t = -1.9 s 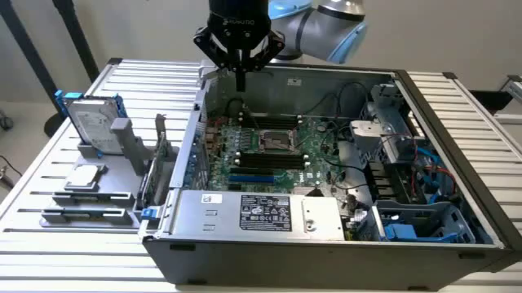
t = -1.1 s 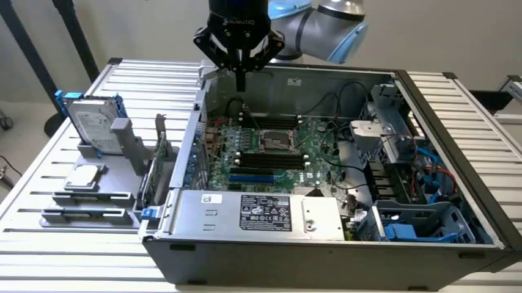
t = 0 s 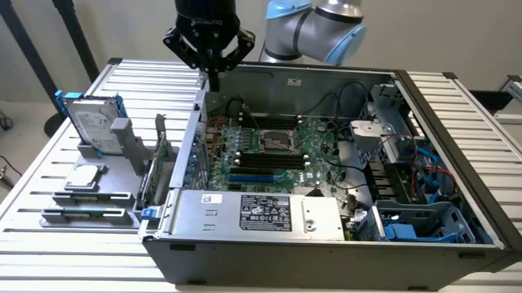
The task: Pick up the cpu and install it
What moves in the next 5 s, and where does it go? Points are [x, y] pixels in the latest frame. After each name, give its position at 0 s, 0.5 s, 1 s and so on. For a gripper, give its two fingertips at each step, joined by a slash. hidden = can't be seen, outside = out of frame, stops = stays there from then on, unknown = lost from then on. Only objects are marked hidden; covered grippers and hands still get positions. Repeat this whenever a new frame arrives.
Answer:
gripper: [216, 89]/[215, 89] [202, 91]/[201, 91] [188, 93]/[188, 93] [174, 94]/[174, 94] [161, 96]/[160, 96] [147, 98]/[146, 98] [133, 99]/[133, 99] [120, 101]/[119, 101] [106, 102]/[105, 102] [92, 104]/[92, 104] [79, 106]/[79, 106]

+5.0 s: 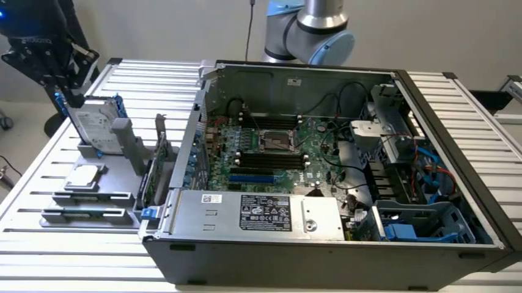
gripper: [79, 106]/[79, 106] [66, 107]/[66, 107] [55, 107]/[55, 107] [55, 107]/[55, 107] [55, 107]/[55, 107] [56, 107]/[54, 107] [61, 108]/[48, 107] [65, 108]/[40, 106] [67, 111]/[35, 109] [69, 115]/[37, 113] [71, 119]/[40, 117]

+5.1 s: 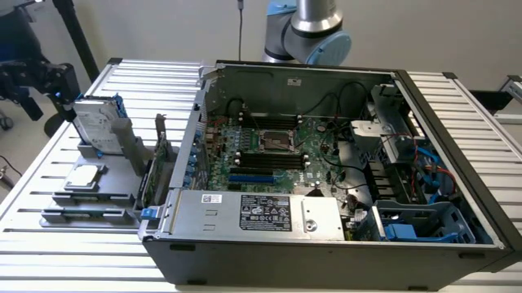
gripper: [72, 119]/[40, 118] [74, 123]/[42, 123] [76, 128]/[44, 128] [74, 138]/[42, 138] [73, 147]/[41, 146] [78, 150]/[46, 150] [81, 153]/[50, 153] [84, 155]/[54, 155] [88, 155]/[58, 155] stops

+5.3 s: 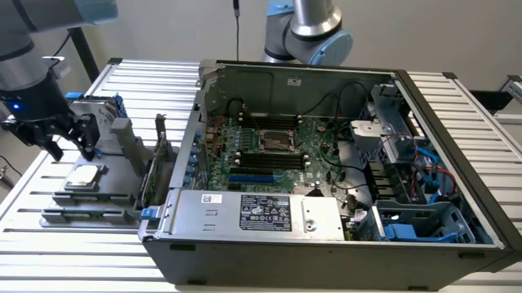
gripper: [91, 158]/[62, 158] [93, 161]/[64, 161] [95, 164]/[66, 165] [96, 168]/[67, 168] [97, 172]/[69, 173] stops

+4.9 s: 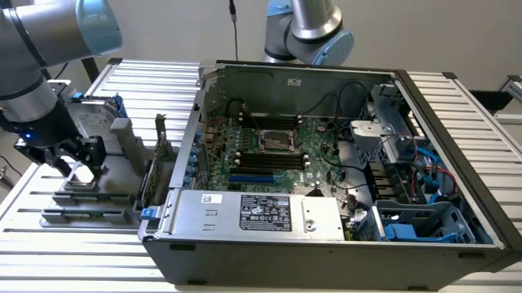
silver CPU chip: [83, 176] [83, 176] [83, 176] [83, 176] [83, 176] [83, 176] [82, 174] [79, 169] [74, 162] [70, 154] [67, 146]
gripper: [98, 174]/[70, 174] [98, 175]/[70, 175] [99, 176]/[71, 176] [99, 177]/[71, 176] [97, 177]/[74, 177] [97, 177]/[74, 177] [96, 176]/[74, 176] [92, 171]/[69, 170] [88, 163]/[64, 163] [84, 156]/[60, 155] [83, 148]/[57, 147]

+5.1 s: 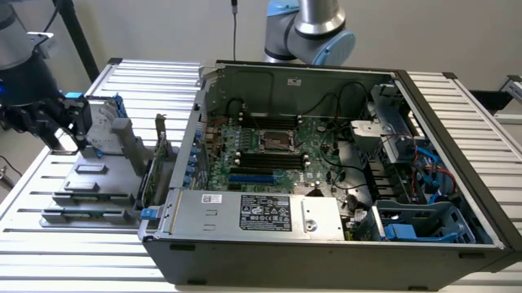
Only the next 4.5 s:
silver CPU chip: [67, 145] [68, 136] [73, 129] [84, 123] [94, 117] [104, 111] [115, 106] [130, 105] [145, 105] [157, 104]
gripper: [82, 146]/[57, 145] [82, 137]/[56, 136] [88, 128]/[61, 127] [97, 118]/[68, 118] [107, 112]/[78, 111] [121, 109]/[91, 108] [134, 108]/[105, 107] [148, 107]/[119, 105] [163, 106]/[134, 105] [177, 106]/[148, 105]

